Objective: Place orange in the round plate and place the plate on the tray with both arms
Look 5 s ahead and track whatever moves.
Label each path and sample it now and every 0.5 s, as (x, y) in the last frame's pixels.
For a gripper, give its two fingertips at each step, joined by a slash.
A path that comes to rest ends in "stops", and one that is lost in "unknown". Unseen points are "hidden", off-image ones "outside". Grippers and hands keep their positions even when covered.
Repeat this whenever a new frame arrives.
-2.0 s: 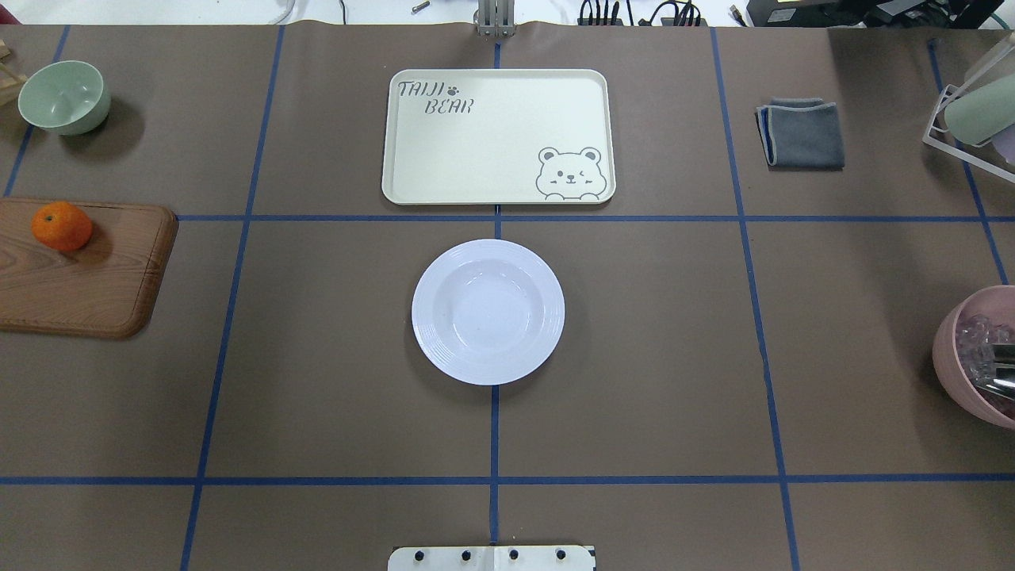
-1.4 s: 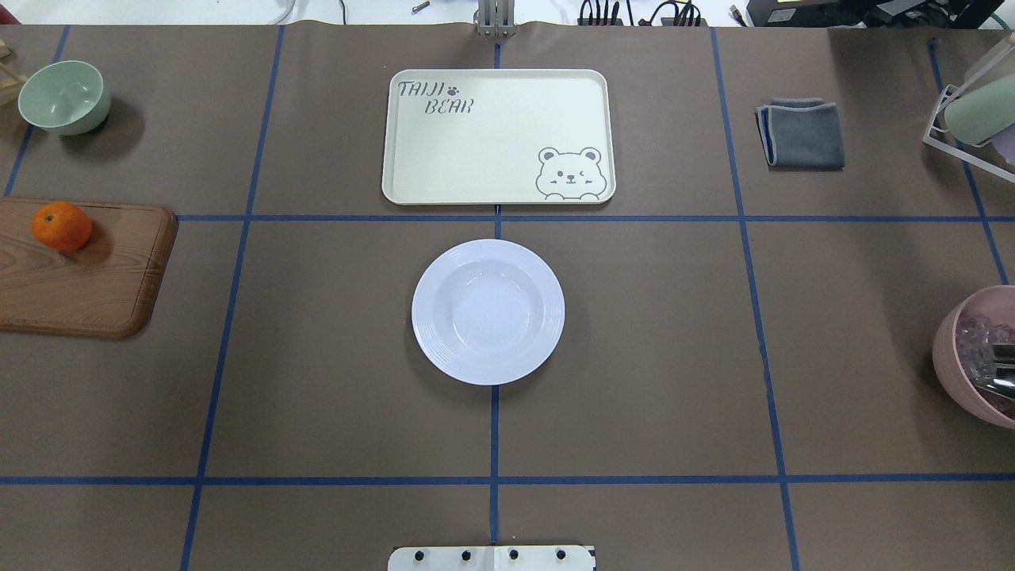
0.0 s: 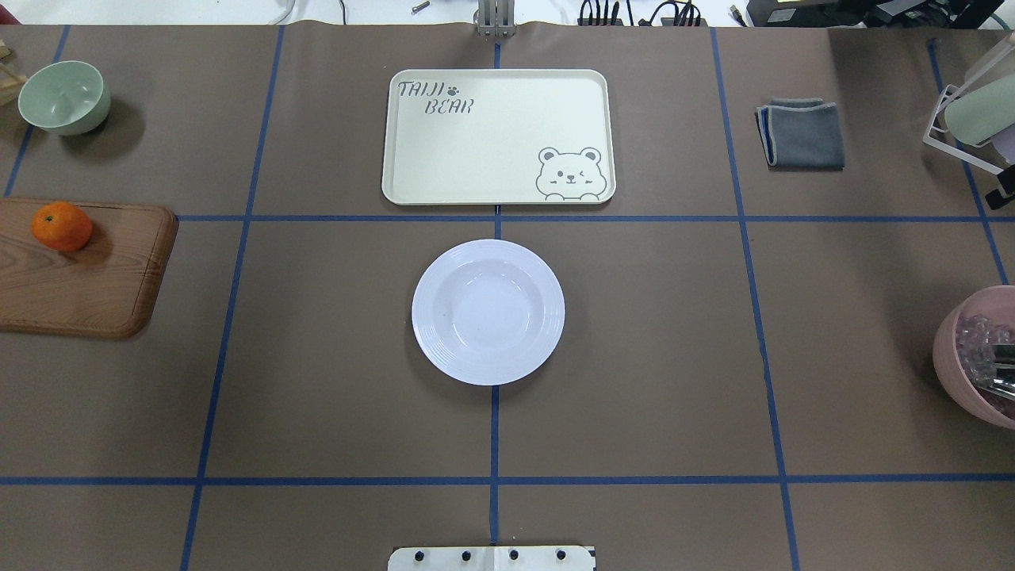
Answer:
orange: (62, 227) (62, 227) (62, 227) (62, 227) (63, 226) (95, 209) (175, 211) (359, 259) (487, 295) (493, 302) (494, 308)
robot's left gripper: outside outside/(19, 198) (4, 202)/(61, 208) (24, 218)/(81, 223) (29, 230)/(85, 235) (50, 230)/(92, 234) (146, 213)/(188, 209) (367, 285)/(411, 274) (471, 306)/(517, 296) (469, 311)/(514, 303) (471, 318)/(515, 310)
robot's right gripper: (992, 203)/outside (982, 211)/outside (973, 215)/outside (968, 216)/outside (964, 218)/outside (964, 217)/outside (963, 215)/outside (962, 215)/outside stops

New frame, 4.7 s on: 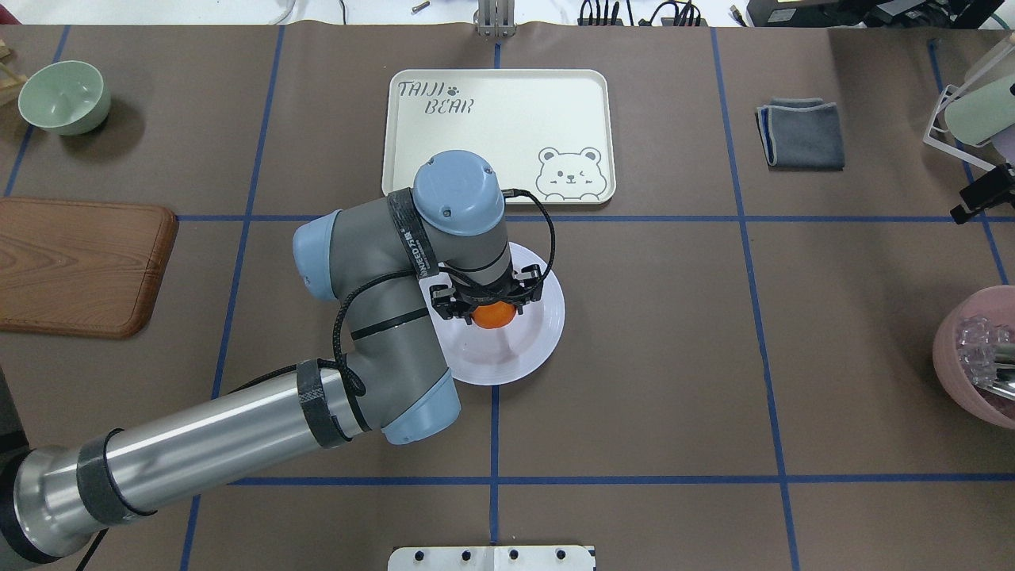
robot's left gripper: (470, 316)/(514, 307) (472, 318)/(516, 310) (465, 310)/(522, 299) (412, 292)/(473, 282) (319, 261)/(380, 252) (257, 237)/(318, 231) (251, 234)/(312, 227) stops
robot's right gripper: (957, 218)/(1013, 208) (956, 219)/(1012, 209) (939, 215)/(993, 203) (834, 201)/(887, 200) (688, 237)/(737, 252) (591, 279)/(633, 304) (588, 287)/(616, 317) (547, 302)/(576, 332) (530, 306)/(561, 336) (514, 310)/(543, 338) (511, 318)/(536, 341)

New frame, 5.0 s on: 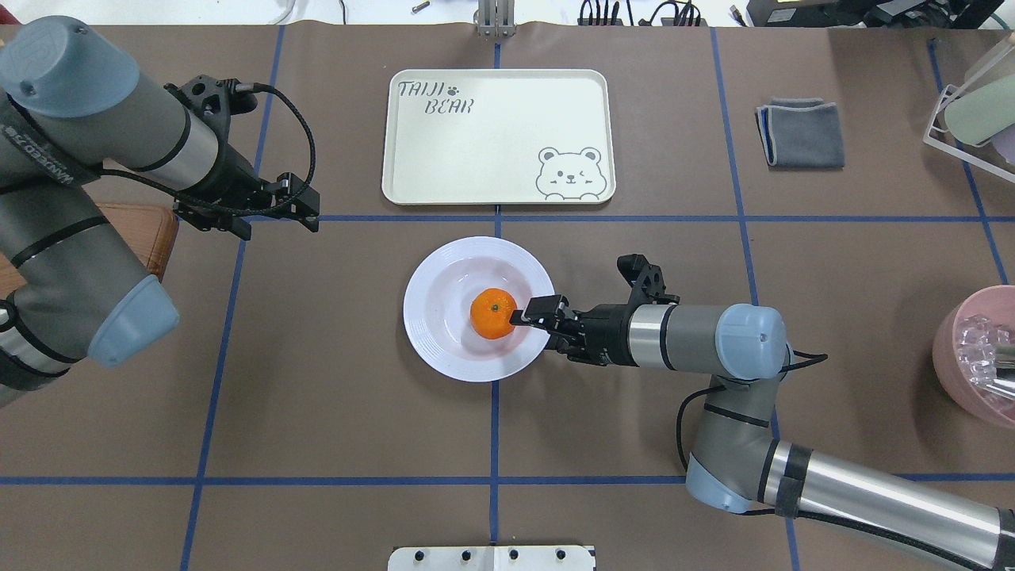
orange: (493, 312) (482, 307) (477, 292) (453, 252) (462, 197) (475, 148) (485, 105) (489, 101) stops
white round plate: (479, 308) (469, 302) (465, 289) (466, 265) (479, 213) (486, 163) (492, 117) stops
robot's left gripper: (251, 232)/(313, 225) (250, 230)/(313, 223) (250, 229)/(312, 222) (247, 226)/(310, 219) (244, 226)/(307, 218) (236, 224)/(300, 216) (231, 225)/(295, 217) (231, 225)/(295, 217) (231, 225)/(295, 217) (227, 225)/(292, 216) (208, 218)/(273, 209)
robot's right gripper: (511, 318)/(536, 341) (518, 329)/(522, 332) (512, 307)/(514, 309) (512, 281)/(514, 283) (523, 241)/(523, 243) (519, 181)/(520, 183) (508, 147)/(508, 149) (508, 144)/(509, 149) (527, 137)/(534, 173) (564, 170)/(582, 216) (669, 122)/(704, 160)

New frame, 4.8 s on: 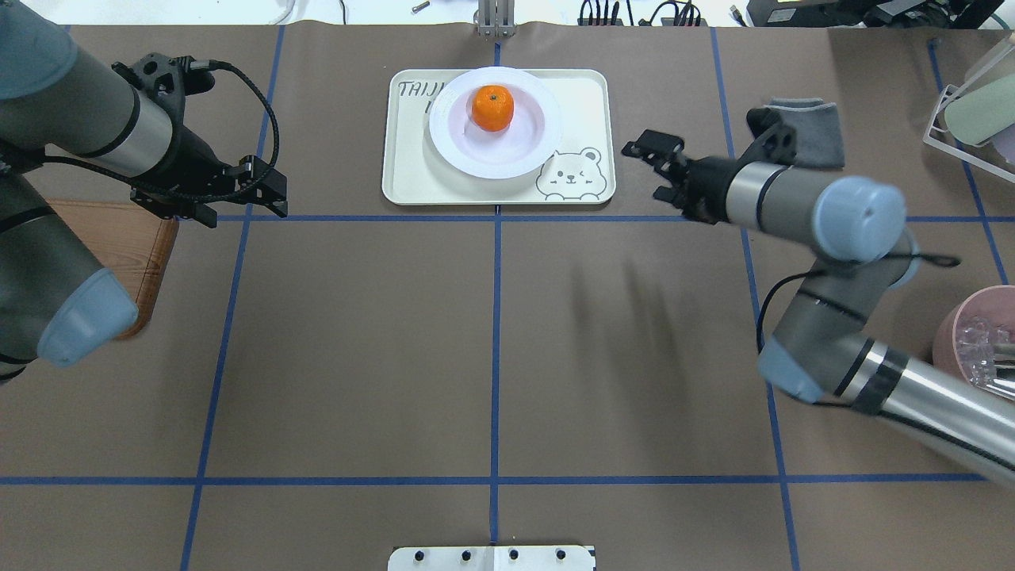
robot's left gripper: (217, 220)/(282, 211) (183, 206)/(248, 201) (48, 185)/(114, 196) outside outside outside outside outside outside stops
robot's right gripper: (623, 151)/(652, 191) (776, 87)/(821, 112) (929, 133)/(981, 126) outside outside outside outside outside outside outside outside

